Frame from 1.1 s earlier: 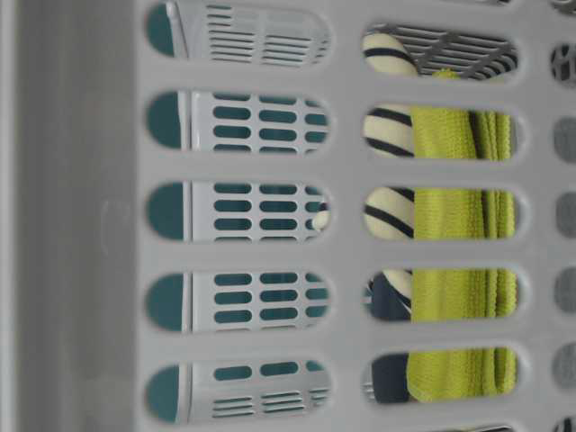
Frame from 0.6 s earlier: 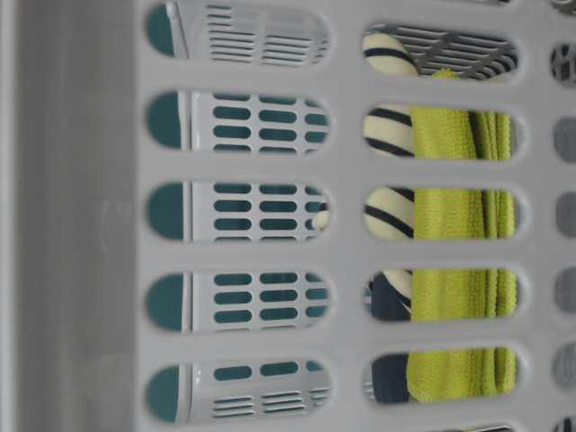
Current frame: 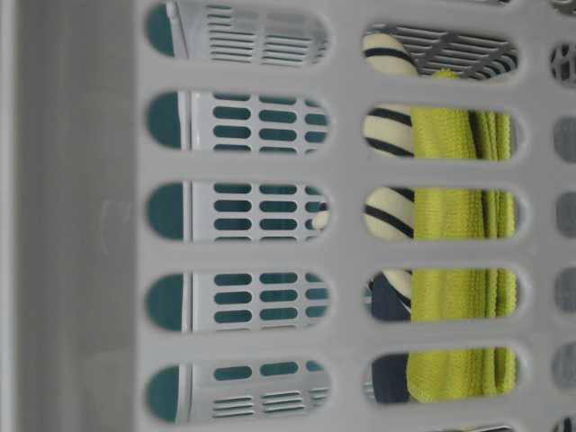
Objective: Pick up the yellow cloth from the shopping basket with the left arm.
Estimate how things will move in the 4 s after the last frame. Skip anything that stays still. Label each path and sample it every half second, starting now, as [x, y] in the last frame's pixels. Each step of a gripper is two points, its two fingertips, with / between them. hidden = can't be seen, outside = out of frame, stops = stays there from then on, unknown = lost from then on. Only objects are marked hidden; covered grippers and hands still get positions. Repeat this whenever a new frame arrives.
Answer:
yellow cloth: [463, 239] [463, 239] [463, 239] [467, 244] [441, 242] [409, 240] hidden hidden hidden
robot gripper: outside [208, 290]/[205, 277] [381, 260]/[390, 245] [514, 278]/[495, 261] [461, 265]/[456, 255] [403, 259]/[401, 248] outside outside outside

